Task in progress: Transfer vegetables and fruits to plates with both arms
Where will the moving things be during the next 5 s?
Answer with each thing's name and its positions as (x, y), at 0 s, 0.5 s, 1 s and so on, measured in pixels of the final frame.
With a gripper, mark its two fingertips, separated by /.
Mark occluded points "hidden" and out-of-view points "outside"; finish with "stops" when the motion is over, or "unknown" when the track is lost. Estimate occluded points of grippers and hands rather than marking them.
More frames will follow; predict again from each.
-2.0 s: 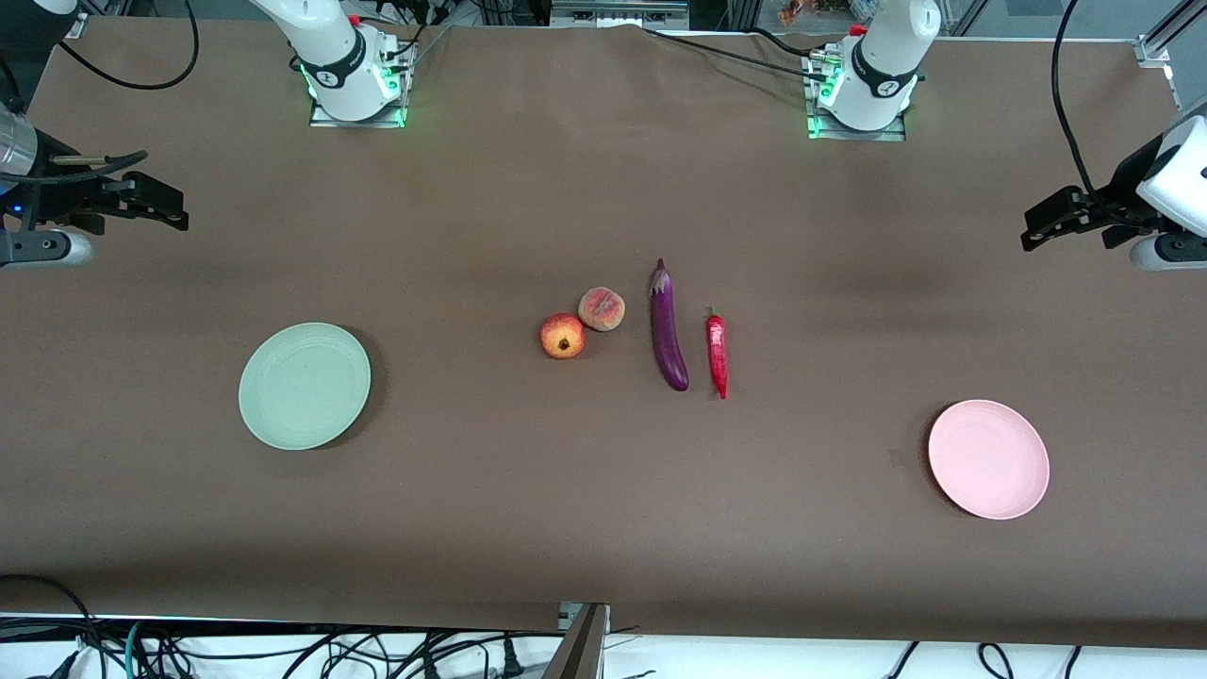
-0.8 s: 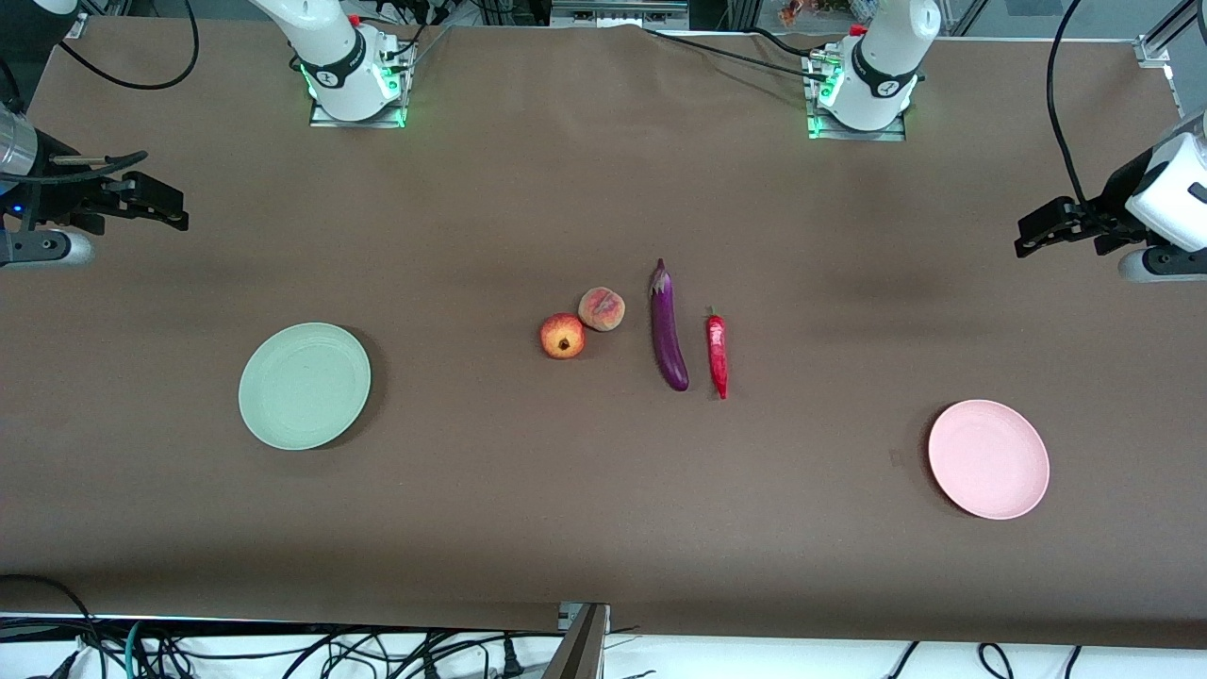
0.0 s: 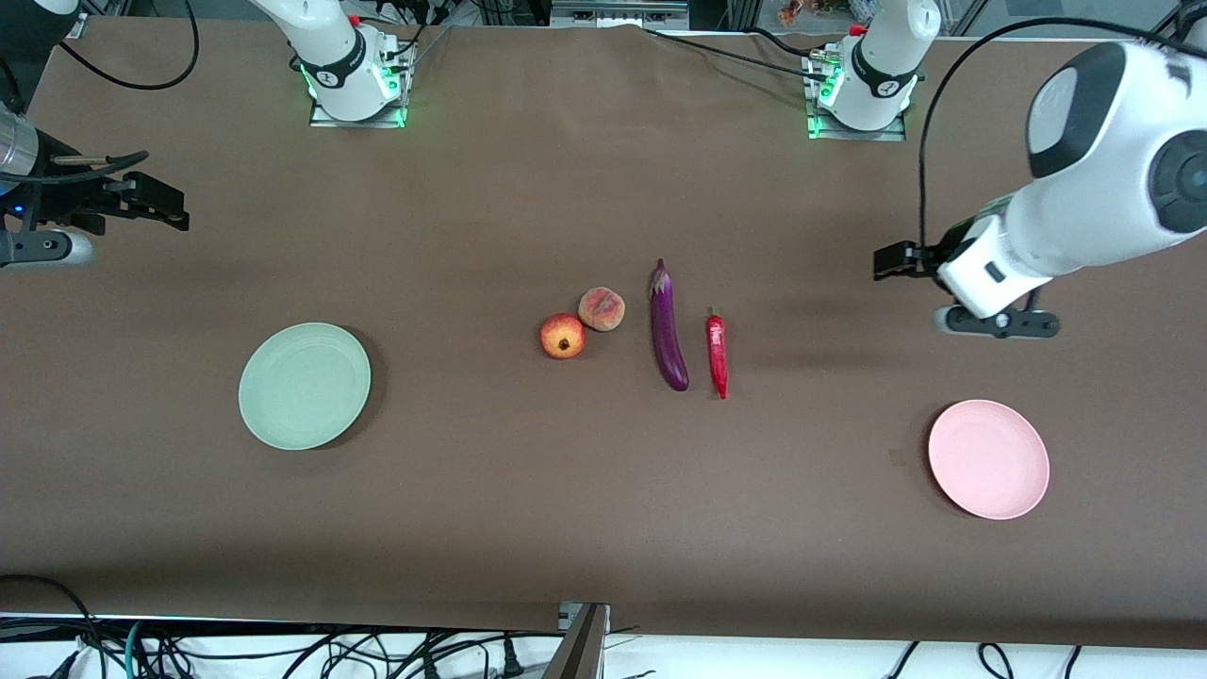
red chili pepper: (717, 355) (717, 355) (717, 355) (717, 355) (742, 359) (805, 371) (869, 382) (977, 416) (1006, 458) (977, 462) (977, 462)
robot's left gripper: (883, 273)/(946, 278) (793, 304)/(851, 307) (731, 335)/(776, 335) (700, 344)/(740, 343) (703, 352)/(732, 351) (725, 353)/(737, 352) (840, 374)/(853, 373) (966, 406)/(979, 405) (998, 456)/(1010, 454) (996, 465)/(1040, 460) (991, 417)/(1045, 416)
robot's right gripper: (106, 228)/(183, 224) (106, 228)/(183, 224) (106, 228)/(183, 224) (106, 228)/(183, 224) (106, 228)/(183, 224) (106, 228)/(183, 224) (106, 228)/(183, 224) (118, 237)/(193, 232) (188, 281)/(259, 270) (257, 334)/(324, 320) (391, 368)/(451, 365)

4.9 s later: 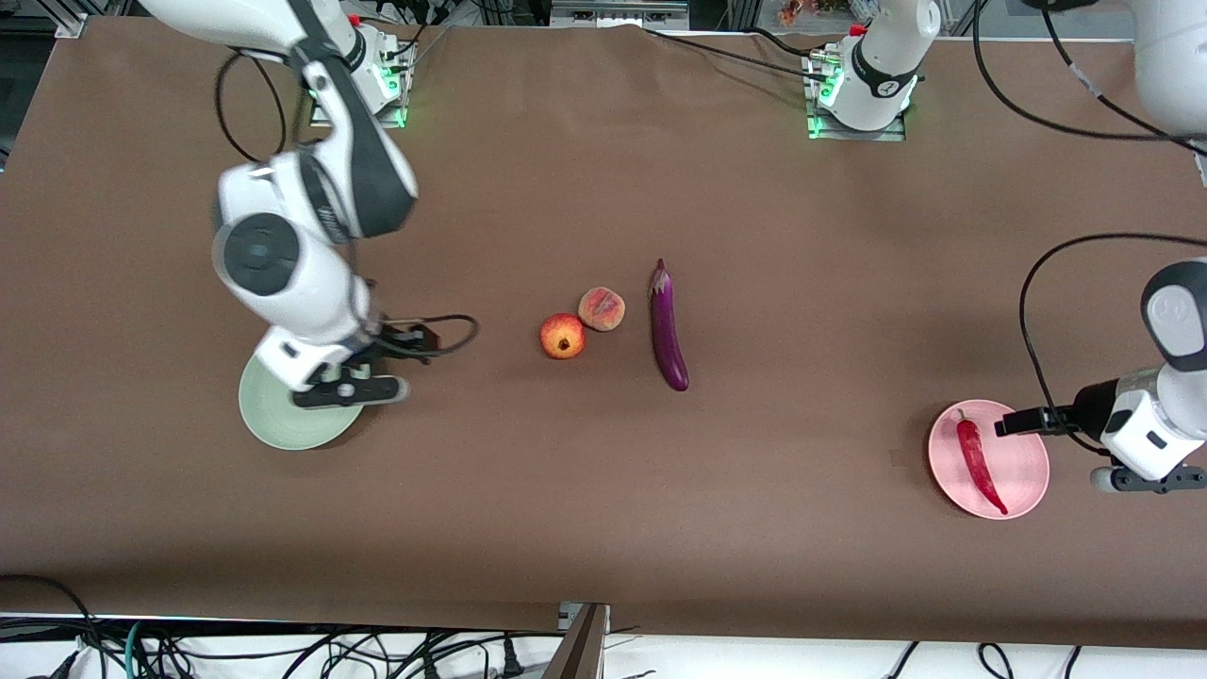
purple eggplant: (668, 328) (668, 328) (668, 328) (668, 328) (668, 328) (668, 328) (668, 328) (668, 328) (670, 328) (679, 329) (756, 339)
red-orange pomegranate: (562, 336) (562, 336) (562, 336) (562, 336) (562, 336) (562, 336) (562, 336) (523, 346) (411, 373) (298, 398) (291, 399)
robot's left gripper: (998, 428)/(1051, 426) (937, 371)/(992, 370) (838, 317)/(894, 317) (822, 321)/(878, 318) (795, 321)/(850, 318) (774, 315)/(828, 312) (725, 317)/(776, 311) (679, 321)/(727, 313) (655, 322)/(694, 315) (662, 325)/(680, 321) (719, 336)/(736, 331)
robot's right gripper: (365, 365)/(426, 361) (458, 363)/(513, 367) (503, 350)/(555, 356) (522, 347)/(572, 356) (538, 342)/(586, 352) (537, 342)/(584, 352) (538, 335)/(583, 344) (524, 339)/(565, 347) (368, 378)/(416, 377) (275, 403)/(322, 398) (267, 405)/(311, 398)

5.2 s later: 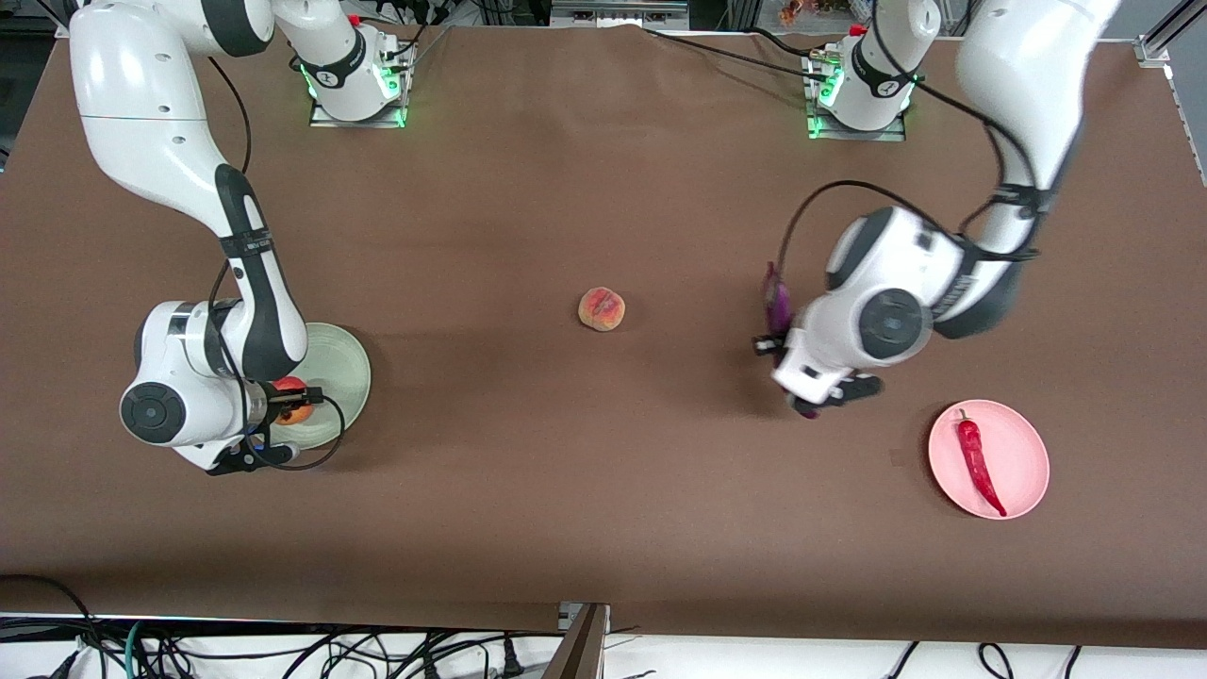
red chili pepper: (977, 462) (977, 462) (977, 462) (972, 461) (952, 458) stops
purple eggplant: (786, 343) (979, 397) (1002, 425) (996, 434) (975, 436) stops
pink peach: (602, 307) (602, 307) (602, 307) (602, 307) hidden hidden hidden hidden (597, 318) (472, 358) (365, 383)
robot's left gripper: (776, 343)/(795, 338) (964, 396)/(982, 391) (1001, 428)/(1017, 425) (995, 433)/(1027, 428) (1022, 438)/(1076, 432) (1045, 352)/(1110, 347) (1055, 249)/(1134, 245) (1036, 238)/(1112, 234) stops
robot's right gripper: (267, 406)/(311, 398) (308, 416)/(365, 401) (498, 363)/(556, 363) (561, 349)/(614, 349) (580, 333)/(630, 332) (577, 328)/(626, 327) (578, 315)/(627, 314) (582, 311)/(625, 309) (571, 323)/(615, 322) (424, 368)/(473, 360) (321, 392)/(370, 378)

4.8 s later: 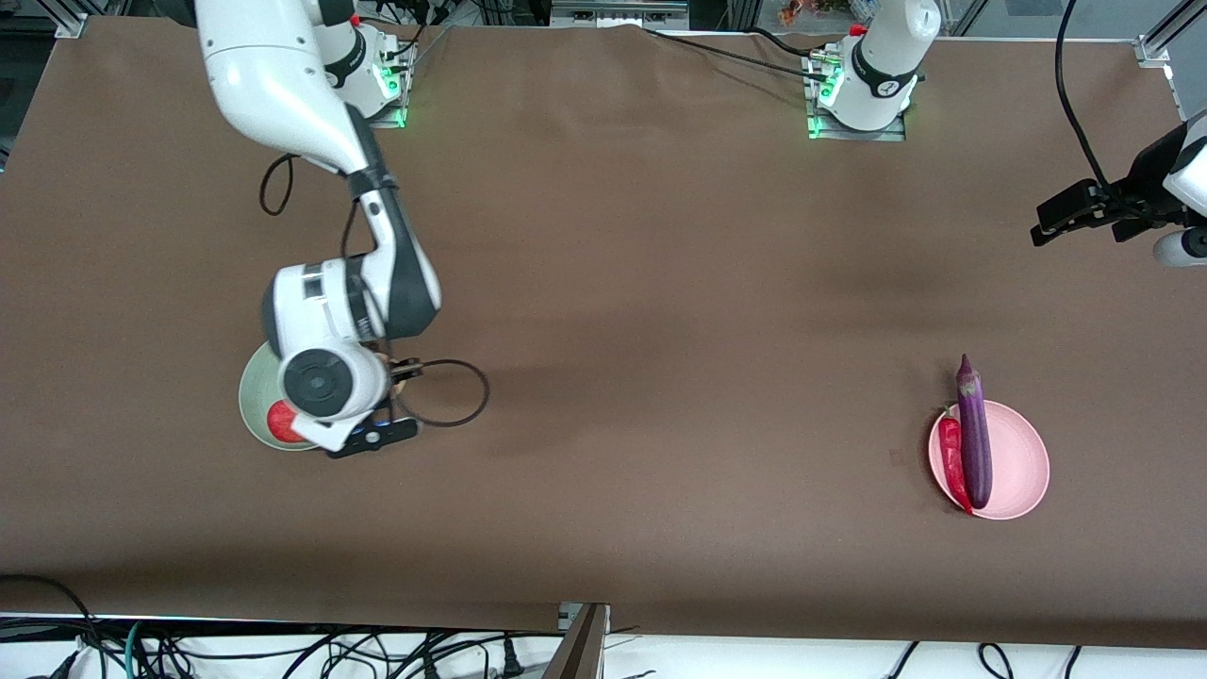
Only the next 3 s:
pink peach: (383, 379) (327, 390) (334, 390) stops
robot's right gripper: (351, 386)/(400, 373) (297, 396)/(344, 384) (310, 400)/(357, 388) (260, 421)/(319, 408) (178, 397)/(249, 385) (166, 325)/(233, 313) (105, 250)/(180, 240)

